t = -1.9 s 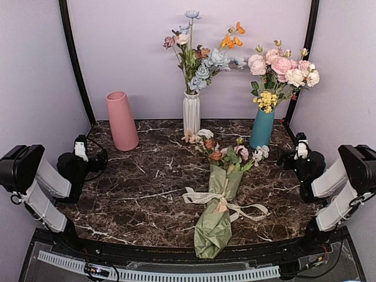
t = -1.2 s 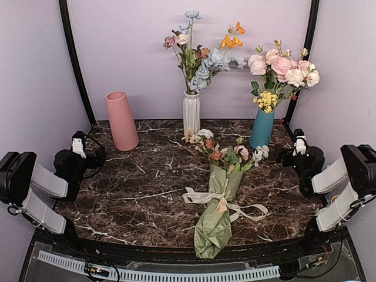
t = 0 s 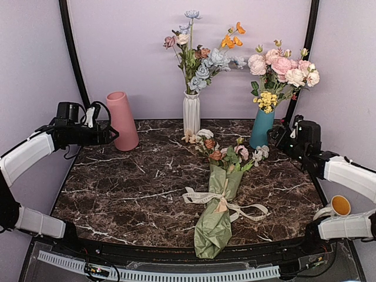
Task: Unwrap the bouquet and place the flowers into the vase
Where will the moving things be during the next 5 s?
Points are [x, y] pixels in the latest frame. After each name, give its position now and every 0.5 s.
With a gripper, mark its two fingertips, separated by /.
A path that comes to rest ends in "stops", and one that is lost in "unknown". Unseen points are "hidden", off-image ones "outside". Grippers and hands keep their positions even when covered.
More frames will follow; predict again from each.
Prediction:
bouquet wrapped in green paper: [220, 189] [216, 191] [213, 193] [204, 192] [203, 192] [192, 190] [168, 182] [169, 183] [169, 183] [171, 178] [173, 172]
cream ribbon: [224, 204] [220, 205] [217, 206] [207, 209] [207, 209] [198, 209] [176, 200] [176, 200] [176, 200] [174, 198] [173, 196]
robot's left gripper: [103, 137]/[118, 134] [143, 158]/[155, 159] [150, 163]/[161, 166] [144, 156]/[156, 160] [144, 156]/[155, 161] [143, 157]/[154, 163] [136, 160]/[148, 166] [142, 168]/[154, 176] [151, 192]/[162, 202] [149, 200]/[154, 204] [154, 184]/[158, 186]
robot's right gripper: [268, 131]/[284, 143] [217, 170]/[237, 173] [207, 182]/[212, 182] [189, 169]/[194, 169] [200, 169]/[220, 169] [197, 193]/[211, 193] [173, 171]/[185, 171] [193, 181]/[206, 177] [201, 210]/[208, 204] [201, 216]/[201, 216] [178, 216]/[178, 216]

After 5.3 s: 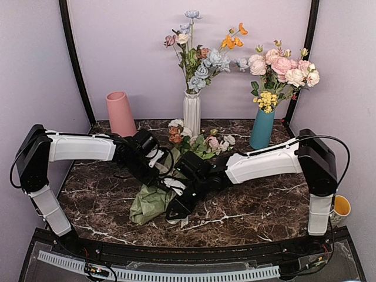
bouquet wrapped in green paper: [174, 169] [174, 169] [174, 169] [174, 169] [173, 169] [173, 169] [174, 169] [174, 169] [177, 168] [181, 165] [178, 163]
cream ribbon: [172, 194] [172, 194] [172, 194] [173, 195] [173, 196] [175, 196] [185, 191] [185, 191] [187, 191] [191, 190] [195, 183]
robot's left gripper: [151, 179]/[157, 182] [149, 176]/[158, 181] [141, 171]/[155, 179] [140, 187]/[153, 195] [141, 190]/[153, 197] [141, 192]/[149, 197] [138, 192]/[147, 196] [140, 180]/[155, 186] [148, 194]/[156, 198] [159, 194]/[160, 194] [158, 191]/[159, 191]
robot's right gripper: [167, 219]/[173, 211] [192, 204]/[201, 193] [191, 194]/[199, 183] [181, 199]/[187, 191] [176, 198]/[181, 192] [181, 195]/[181, 195] [196, 187]/[197, 187] [192, 184]/[192, 184] [197, 191]/[197, 191] [205, 191]/[205, 191] [213, 180]/[213, 179]

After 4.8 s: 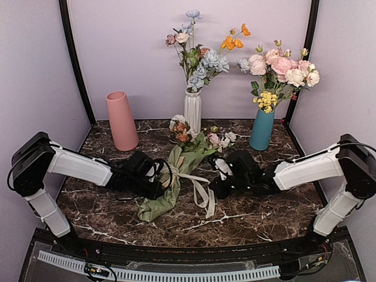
bouquet wrapped in green paper: [180, 164] [176, 163] [176, 163] [176, 161] [173, 163] [171, 165] [170, 166] [170, 167] [174, 169] [199, 179] [202, 180]
cream ribbon: [193, 188] [197, 180] [196, 180] [190, 177] [186, 169] [192, 162] [198, 167] [196, 183] [199, 184] [220, 192] [223, 191]
robot's left gripper: [159, 192]/[161, 193] [157, 191]/[159, 191] [148, 191]/[160, 195] [157, 191]/[160, 192] [152, 188]/[154, 188] [150, 194]/[152, 194] [148, 193]/[154, 193] [132, 181]/[147, 181] [139, 184]/[144, 184] [182, 201]/[187, 202] [173, 175]/[185, 185]
robot's right gripper: [210, 186]/[210, 186] [227, 173]/[227, 173] [218, 175]/[218, 175] [210, 164]/[210, 164] [218, 133]/[218, 133] [249, 126]/[249, 126] [253, 124]/[254, 124] [226, 152]/[249, 151] [217, 153]/[235, 152] [229, 152]/[247, 153] [237, 153]/[255, 155]

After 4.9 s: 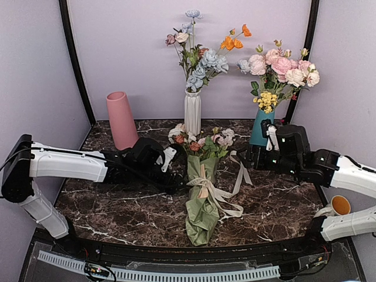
bouquet wrapped in green paper: [202, 180] [202, 180] [202, 180] [202, 180] [202, 180] [202, 180] [202, 180] [202, 180] [205, 181] [212, 182] [217, 183]
cream ribbon: [223, 191] [223, 191] [223, 191] [223, 191] [214, 183] [201, 174] [190, 178] [191, 181] [193, 181] [198, 182] [201, 182]
robot's left gripper: [171, 175]/[185, 184] [190, 172]/[196, 178] [195, 180]/[198, 185] [197, 182]/[197, 182] [175, 146]/[175, 147] [135, 138]/[135, 138] [104, 144]/[106, 144] [129, 147]/[147, 152] [142, 157]/[156, 163] [185, 179]/[191, 187] [203, 180]/[206, 186]
robot's right gripper: [237, 152]/[256, 154] [234, 160]/[252, 161] [234, 161]/[252, 163] [233, 161]/[251, 162] [232, 160]/[249, 162] [228, 164]/[246, 165] [224, 165]/[241, 166] [200, 178]/[213, 177] [192, 208]/[201, 206] [215, 212]/[224, 210] [220, 199]/[238, 197]

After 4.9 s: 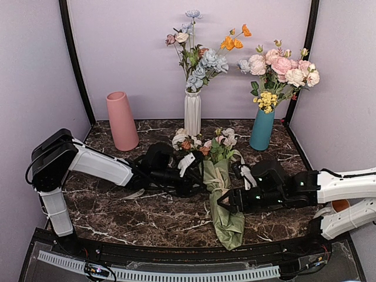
bouquet wrapped in green paper: [217, 183] [217, 183] [217, 184] [217, 186] [212, 186] [211, 186] [211, 186] [210, 185] stops
cream ribbon: [201, 182] [201, 182] [202, 183] [209, 185] stops
robot's left gripper: [202, 181]/[206, 187] [194, 183]/[198, 190] [192, 184]/[196, 191] [207, 195]/[208, 200] [212, 195]/[213, 199] [213, 193]/[214, 197] [213, 194]/[213, 195] [195, 197]/[195, 197] [202, 190]/[205, 199] [207, 194]/[208, 198] [205, 191]/[207, 197]
robot's right gripper: [218, 201]/[232, 198] [215, 201]/[238, 202] [220, 203]/[226, 203] [220, 205]/[221, 205] [217, 206]/[217, 206] [216, 206]/[216, 206] [215, 205]/[215, 205] [213, 203]/[214, 203] stops

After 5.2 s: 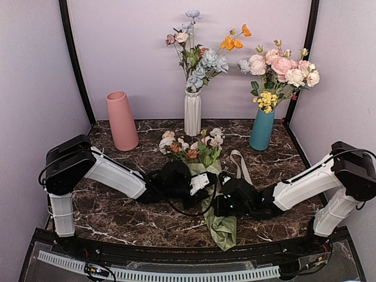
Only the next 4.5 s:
bouquet wrapped in green paper: [207, 184] [207, 184] [205, 183] [202, 182] [200, 182] [199, 181] [197, 180] stops
cream ribbon: [208, 186] [203, 188] [200, 188] [198, 189] [197, 189] [195, 189] [192, 188] stops
robot's left gripper: [206, 192]/[207, 195] [192, 188]/[193, 189] [164, 177]/[165, 178] [170, 181]/[178, 193] [184, 185]/[187, 192] [188, 192]/[188, 192] [180, 177]/[181, 177] [164, 169]/[169, 175] [179, 184]/[183, 192] [184, 187]/[185, 190]
robot's right gripper: [213, 203]/[213, 203] [212, 203]/[213, 203] [207, 202]/[208, 202] [204, 201]/[205, 201] [204, 201]/[205, 201] [203, 201]/[203, 201] [202, 201]/[202, 201] [198, 199]/[198, 199] stops

